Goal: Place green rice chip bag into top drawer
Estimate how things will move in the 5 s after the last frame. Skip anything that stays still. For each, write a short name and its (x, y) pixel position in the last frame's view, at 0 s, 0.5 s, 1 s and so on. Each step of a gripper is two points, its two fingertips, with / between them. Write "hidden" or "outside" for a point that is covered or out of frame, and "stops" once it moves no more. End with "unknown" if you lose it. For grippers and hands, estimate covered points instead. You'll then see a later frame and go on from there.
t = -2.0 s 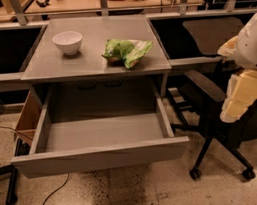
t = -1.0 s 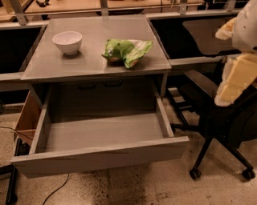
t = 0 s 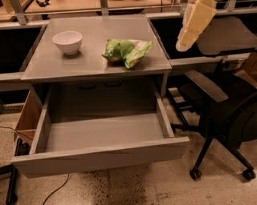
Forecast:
green rice chip bag: (127, 52) (127, 52) (127, 52) (127, 52) (127, 52) (127, 52) (127, 52) (127, 52) (125, 53) (123, 54) (121, 56)
robot gripper: (182, 49)/(192, 0) (165, 35)/(177, 0) (153, 27)/(167, 0) (139, 28)/(154, 0) (129, 31)/(144, 3) (121, 35)/(137, 7) (112, 49)/(129, 22) (111, 62)/(128, 36) (109, 69)/(126, 44) (109, 71)/(123, 50) (111, 67)/(119, 55)

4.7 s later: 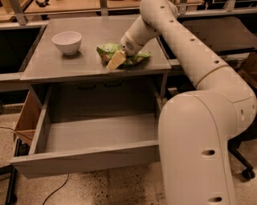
green rice chip bag: (122, 55) (121, 56) (118, 59) (114, 65) (108, 72) (104, 86) (99, 96) (96, 101) (97, 100) (100, 100) (104, 103)
robot gripper: (109, 69)/(121, 52) (111, 66)/(118, 57) (110, 67)/(115, 61) (107, 73)/(111, 67) (101, 82)/(105, 76) (97, 95)/(101, 89) (92, 104)/(96, 98) (88, 108)/(92, 102) (88, 106)/(92, 100) (91, 104)/(95, 98) (90, 103)/(98, 95)

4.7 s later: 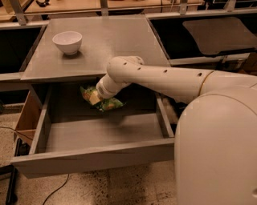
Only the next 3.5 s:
green rice chip bag: (101, 99) (106, 105) (111, 110) (114, 114) stops
robot gripper: (92, 103)/(96, 97) (89, 103)/(99, 94) (87, 103)/(101, 91) (83, 103)/(104, 87) (82, 102)/(105, 83) (84, 100)/(107, 81) (89, 101)/(111, 80) (93, 101)/(115, 79)

